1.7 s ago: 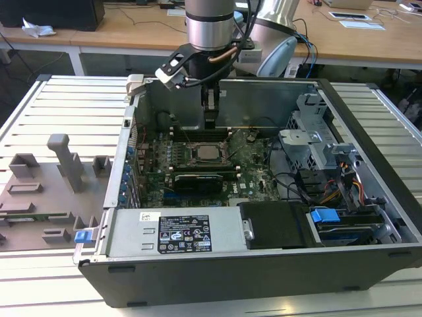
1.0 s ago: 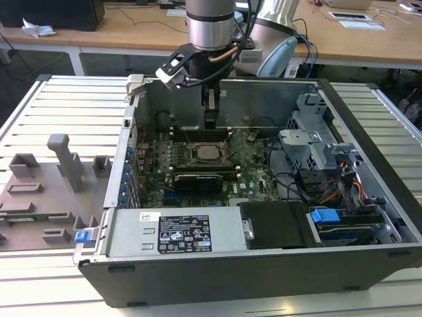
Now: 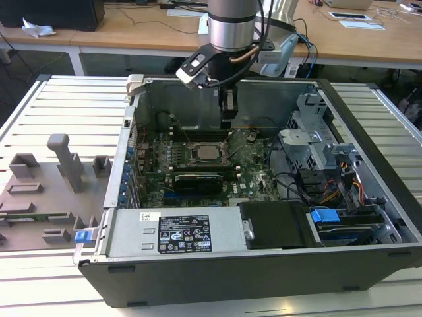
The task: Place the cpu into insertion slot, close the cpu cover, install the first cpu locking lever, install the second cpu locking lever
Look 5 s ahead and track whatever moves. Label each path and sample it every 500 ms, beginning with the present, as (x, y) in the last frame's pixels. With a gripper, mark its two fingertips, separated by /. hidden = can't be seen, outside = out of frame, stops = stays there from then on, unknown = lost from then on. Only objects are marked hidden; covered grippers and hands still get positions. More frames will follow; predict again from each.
gripper: (225, 128)/(225, 128) (229, 128)/(229, 128) (232, 128)/(232, 128) (238, 128)/(238, 128) (242, 128)/(242, 128) (246, 128)/(246, 128) (249, 128)/(249, 128) (250, 129)/(250, 129) (251, 132)/(251, 131) (253, 132)/(253, 132) (252, 135)/(252, 135)

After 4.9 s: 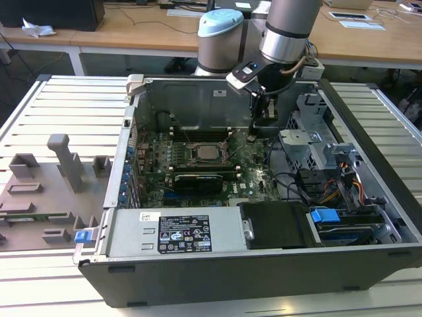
metal CPU cover: (233, 145) (233, 145) (232, 144) (229, 143) (227, 143) (225, 143) (224, 143) (220, 144) (212, 147) (210, 151) (209, 153)
gripper: (253, 134)/(253, 134) (252, 137)/(252, 137) (246, 137)/(246, 136) (241, 137)/(241, 137) (237, 137)/(237, 137) (235, 137)/(235, 137) (233, 137)/(233, 137) (231, 137)/(231, 137) (230, 137)/(230, 137) (229, 137)/(229, 137) (226, 137)/(226, 137)

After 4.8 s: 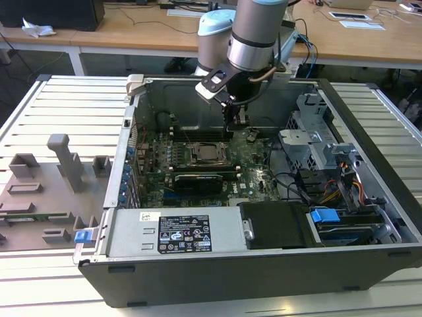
gripper: (228, 137)/(227, 137) (224, 137)/(224, 137) (221, 137)/(221, 137) (218, 137)/(218, 137) (216, 138)/(216, 138) (212, 141)/(212, 140) (203, 144)/(203, 144) (197, 145)/(197, 145) stops

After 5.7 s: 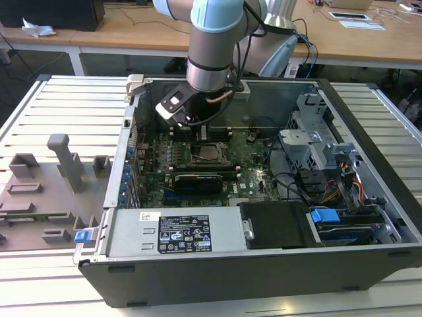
gripper: (196, 151)/(196, 150) (194, 151)/(194, 151) (196, 151)/(196, 151) (197, 148)/(197, 148) (202, 147)/(202, 147) (204, 146)/(204, 146) (205, 143)/(205, 143) (205, 142)/(205, 142) (205, 137)/(205, 137) (206, 130)/(206, 130) (206, 127)/(206, 126)

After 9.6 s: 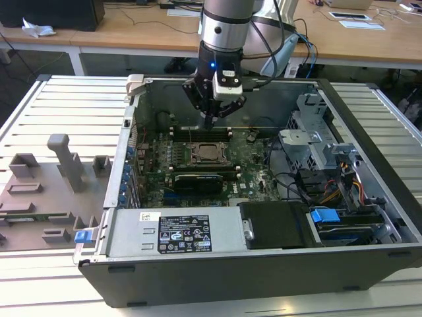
gripper: (209, 129)/(209, 128) (209, 129)/(209, 129) (210, 129)/(210, 129) (211, 129)/(210, 129) (210, 125)/(210, 125) (206, 125)/(205, 125) (196, 125)/(196, 125) (189, 125)/(189, 125) (179, 125)/(179, 125) (177, 122)/(176, 122) (183, 120)/(183, 120)

